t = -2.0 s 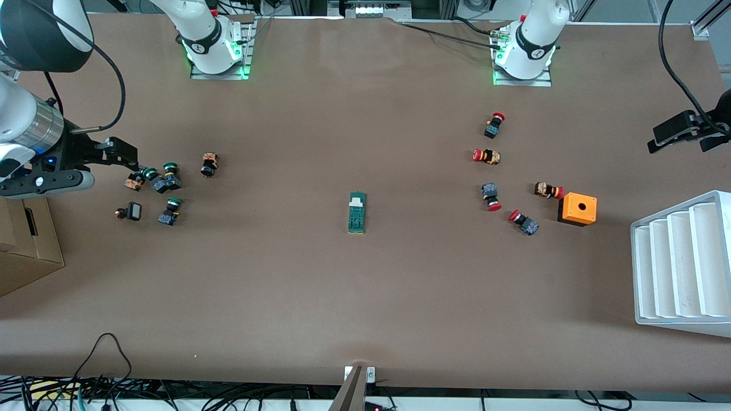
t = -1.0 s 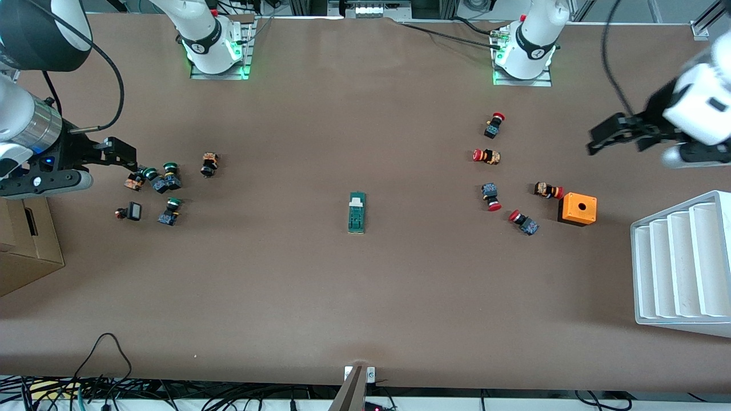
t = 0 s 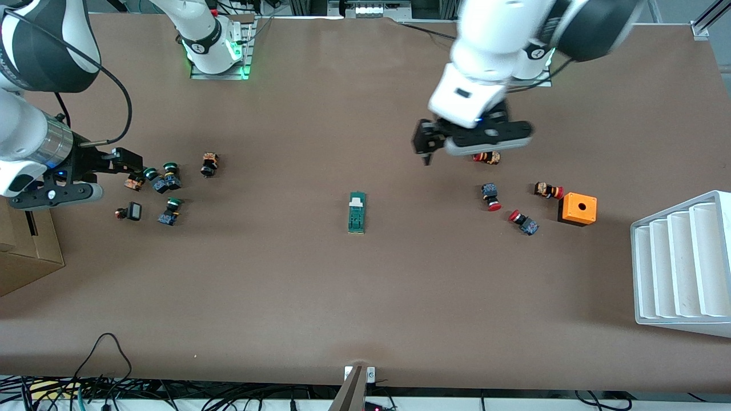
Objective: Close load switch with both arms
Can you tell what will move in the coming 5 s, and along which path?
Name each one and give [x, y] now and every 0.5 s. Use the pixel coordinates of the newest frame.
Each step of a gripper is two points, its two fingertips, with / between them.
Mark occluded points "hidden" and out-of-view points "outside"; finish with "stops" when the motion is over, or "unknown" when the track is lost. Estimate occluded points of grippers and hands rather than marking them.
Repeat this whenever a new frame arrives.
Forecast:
robot's left gripper: [427, 163]/[472, 156] [371, 178]/[413, 172] [346, 185]/[381, 178] [339, 197]/[371, 193] [337, 200]/[368, 200] [342, 205]/[372, 205] [340, 204]/[369, 204] [341, 204]/[366, 205] [347, 207]/[367, 207] stops
robot's right gripper: [97, 179]/[139, 173] [94, 180]/[137, 174] [91, 180]/[134, 174] [97, 180]/[139, 173] [112, 188]/[151, 182] [198, 212]/[232, 220] [283, 208]/[306, 229] [333, 201]/[348, 219] [347, 204]/[356, 218] [344, 202]/[352, 214] [348, 196]/[355, 209]

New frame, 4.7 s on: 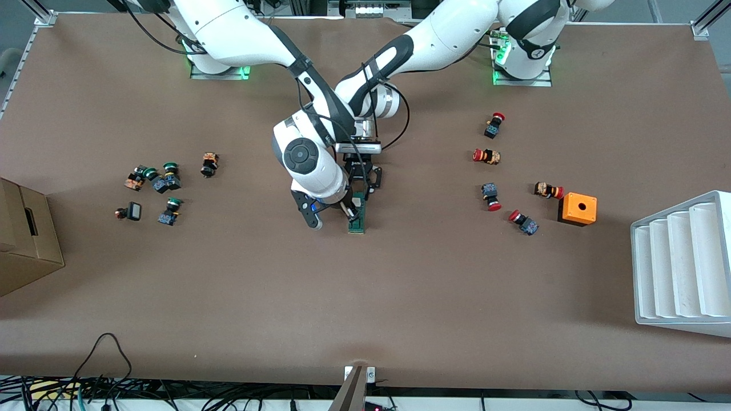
white load switch lever: [356, 202] [356, 202] [356, 202] [356, 202] [356, 202] [356, 202] [356, 203] [356, 207] [356, 210] [356, 214] [356, 219]

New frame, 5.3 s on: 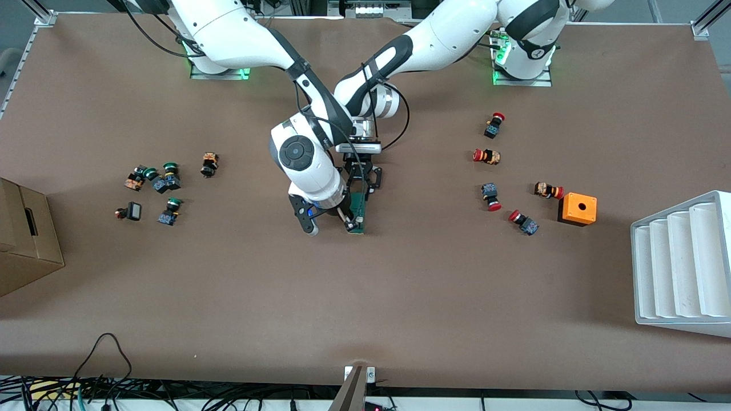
robot's left gripper: [350, 208]/[366, 208] [350, 208]/[366, 208] [350, 208]/[366, 208] [350, 208]/[366, 208] [350, 208]/[366, 208] [350, 208]/[366, 208] [350, 208]/[366, 208] [350, 208]/[366, 208] [341, 208]/[367, 208] [339, 211]/[369, 211] [331, 194]/[364, 191]
robot's right gripper: [347, 214]/[351, 222] [345, 217]/[349, 224] [345, 216]/[349, 224] [348, 217]/[352, 224] [349, 219]/[353, 225] [350, 223]/[353, 228] [350, 224]/[353, 229] [345, 221]/[351, 233] [294, 213]/[313, 238] [206, 193]/[237, 210] [123, 166]/[162, 168]

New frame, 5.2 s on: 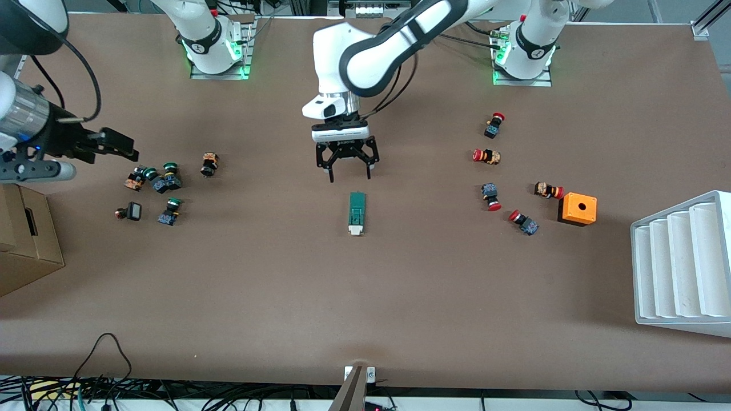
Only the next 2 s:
robot's left gripper: [333, 187]/[368, 184] [345, 175]/[384, 171] [383, 168]/[428, 166] [454, 174]/[501, 173] [549, 171]/[598, 176]

